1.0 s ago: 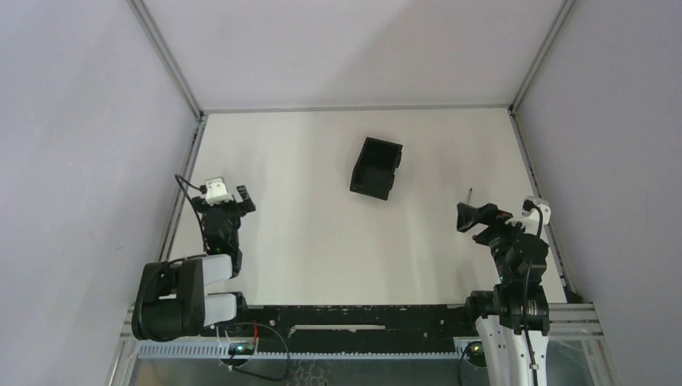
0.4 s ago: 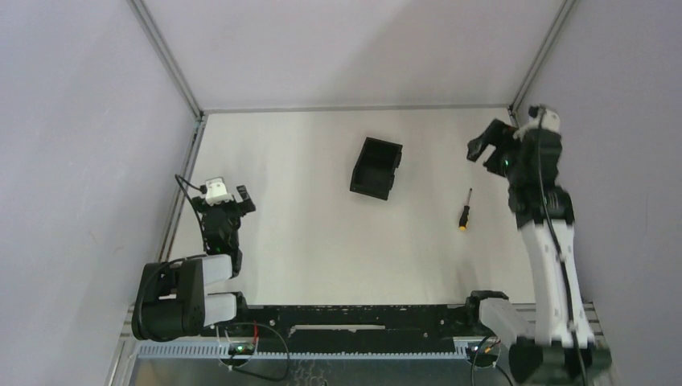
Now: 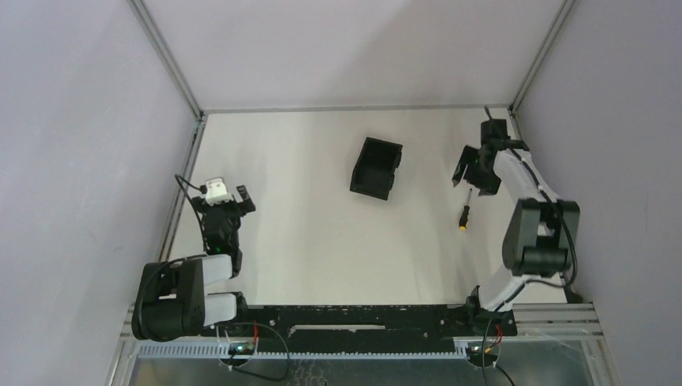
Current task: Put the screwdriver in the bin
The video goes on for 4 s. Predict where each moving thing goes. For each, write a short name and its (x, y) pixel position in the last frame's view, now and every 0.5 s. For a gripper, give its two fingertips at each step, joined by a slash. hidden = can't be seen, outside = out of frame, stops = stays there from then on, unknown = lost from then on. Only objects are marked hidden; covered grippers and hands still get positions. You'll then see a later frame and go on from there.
black and yellow screwdriver: (466, 211) (466, 206) (478, 167) (427, 157) (378, 159) (379, 174) stops
right gripper: (454, 184)/(480, 194) (459, 208)/(468, 211) (473, 169)/(481, 171) (420, 159)/(429, 161) (372, 159)/(381, 160) (375, 170)/(384, 170) (367, 156)/(393, 160) (404, 179)/(425, 181) (425, 220)/(443, 225)

